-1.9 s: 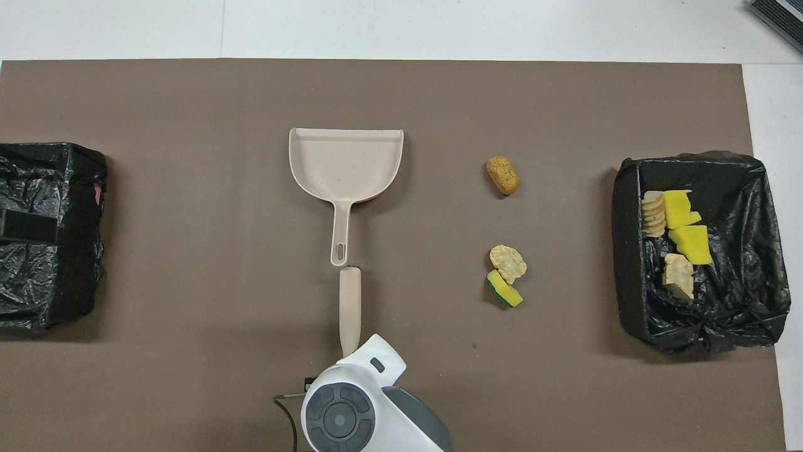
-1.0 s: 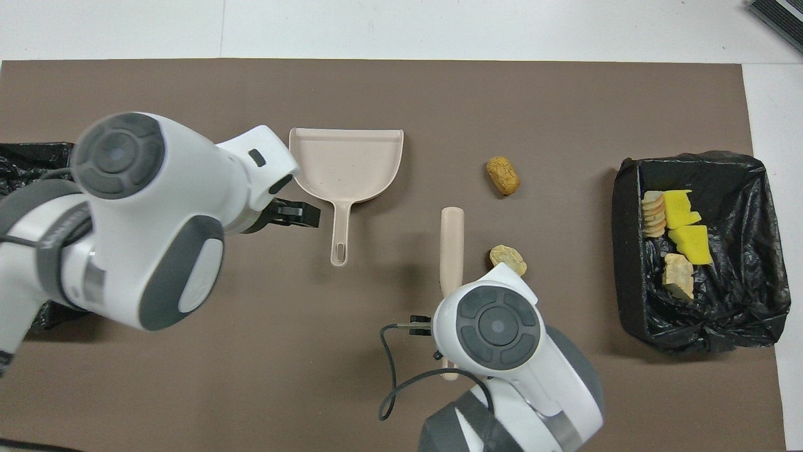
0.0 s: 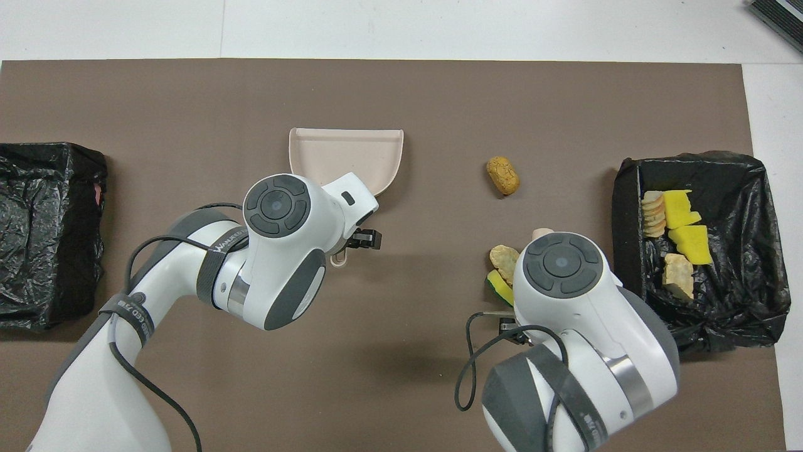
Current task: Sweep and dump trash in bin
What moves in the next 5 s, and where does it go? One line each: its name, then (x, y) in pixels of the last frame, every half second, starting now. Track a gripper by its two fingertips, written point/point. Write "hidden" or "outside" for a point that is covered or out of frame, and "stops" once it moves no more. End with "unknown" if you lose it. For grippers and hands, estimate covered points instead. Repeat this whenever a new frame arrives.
beige dustpan: (345, 173) (345, 173) (345, 173) (353, 170) (322, 191) (291, 237) (304, 261) (310, 265) (298, 270) (293, 277) (295, 282)
beige hand brush: (541, 305) (541, 310) (543, 321) (533, 324) (510, 313) (495, 308) (493, 312) (465, 312) (403, 311) (357, 317) (355, 320)
pale bread piece: (508, 262) (508, 262) (508, 262) (503, 262) (483, 257) (469, 255) (466, 255) (439, 254) (379, 251) (332, 250) (315, 249)
yellow-green sponge piece: (504, 289) (504, 289) (504, 289) (501, 288) (481, 287) (466, 286) (469, 285) (446, 283) (382, 281) (333, 284) (326, 289)
robot's left gripper: (365, 241)/(320, 235) (355, 239)/(330, 237) (353, 239)/(331, 237) (341, 234)/(325, 231) (274, 233)/(262, 220) (194, 266)/(189, 249) (230, 295)/(225, 278) (239, 307)/(232, 292) (249, 324)/(225, 283) (260, 332)/(245, 309) (252, 324)/(245, 310)
robot's right gripper: (552, 344)/(537, 342) (555, 350)/(540, 348) (558, 364)/(543, 363) (544, 364)/(530, 363) (515, 345)/(502, 344) (506, 337)/(492, 336) (518, 348)/(504, 349) (500, 340)/(487, 341) (409, 332)/(396, 331) (361, 353)/(348, 353) (353, 358)/(340, 358)

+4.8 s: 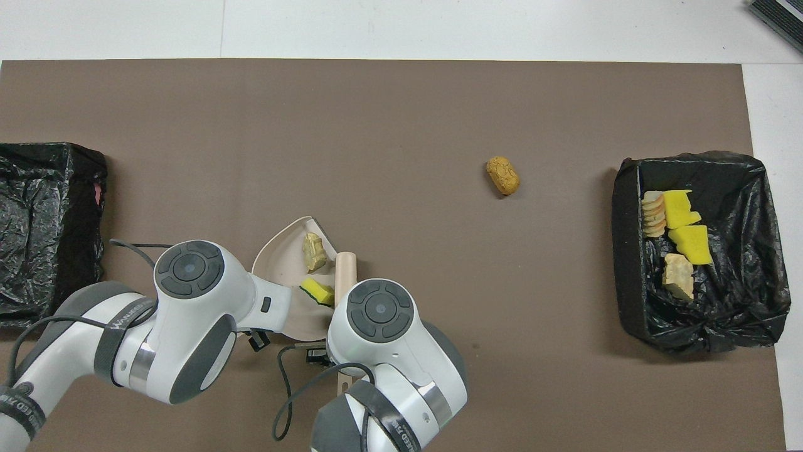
beige hand brush: (345, 326) (371, 310) (419, 279) (512, 197) (556, 156) (506, 181) (440, 225) (416, 239) (471, 222) (476, 238) (424, 275)
brown nugget: (503, 176) (503, 176) (503, 176) (503, 176) (503, 176) (480, 191) hidden hidden (449, 227) (434, 232) (387, 249)
yellow-green sponge piece: (317, 291) (339, 286) (355, 284) (358, 284) (358, 284) (358, 284) (359, 291) (359, 296) stops
robot's right gripper: (354, 361)/(340, 361) (373, 348)/(360, 349) (433, 310)/(420, 312) (529, 222)/(517, 226) (584, 168)/(572, 174) (528, 196)/(516, 201) (453, 246)/(441, 250) (427, 272)/(414, 275) (492, 243)/(479, 246) (510, 267)/(499, 271) (440, 304)/(428, 308)

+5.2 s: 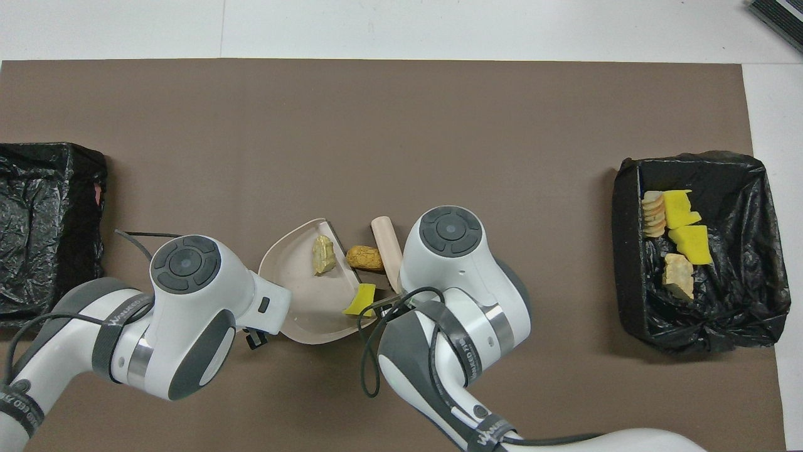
beige dustpan: (306, 289) (302, 285) (300, 283) (291, 270) (227, 249) (96, 217) (22, 208) (2, 221) hidden hidden hidden
beige hand brush: (401, 288) (370, 305) (351, 302) (371, 282) (400, 282) (409, 295) (380, 319) (361, 333) (352, 335) stops
brown nugget: (365, 257) (338, 265) (321, 268) (314, 257) (249, 231) (114, 191) (24, 186) hidden hidden (28, 239) (39, 242)
pale bread piece: (324, 255) (316, 251) (304, 240) (294, 230) (222, 206) (79, 175) hidden hidden hidden (2, 211) (23, 223)
yellow-green sponge piece: (361, 301) (344, 310) (337, 310) (331, 294) (273, 267) (151, 221) (50, 213) hidden hidden hidden hidden
robot's left gripper: (257, 323)/(250, 308) (254, 322)/(247, 307) (255, 321)/(247, 306) (250, 311)/(242, 298) (194, 295)/(183, 283) (67, 283)/(52, 276) outside outside outside outside outside
robot's right gripper: (419, 317)/(407, 320) (387, 339)/(374, 343) (367, 339)/(354, 342) (383, 317)/(370, 321) (420, 315)/(407, 320) (434, 328)/(420, 330) (385, 357)/(372, 357) (370, 370)/(357, 370) (363, 369)/(350, 370) (370, 367)/(343, 367) (381, 338)/(334, 335)

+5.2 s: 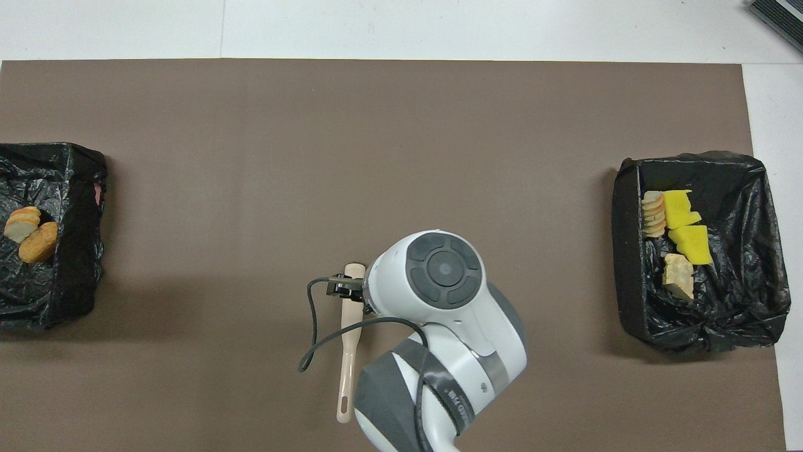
beige dustpan: hidden hidden hidden (5, 216) (131, 170) (290, 157) (328, 158) (333, 163) stops
robot's left gripper: outside outside outside outside (112, 230)/(91, 225) (292, 219)/(275, 215) (319, 210)/(304, 206) (327, 212)/(312, 210) (333, 205)/(293, 200) (229, 179)/(178, 182) (138, 200)/(82, 204)
robot's right gripper: (397, 302)/(346, 294) (489, 255)/(433, 240) (572, 206)/(511, 195) (642, 190)/(575, 182) (649, 198)/(582, 190) (672, 204)/(605, 198) (673, 203)/(606, 196) (679, 198)/(612, 191) (691, 201)/(622, 193) (688, 200)/(619, 193) (689, 193)/(620, 185)

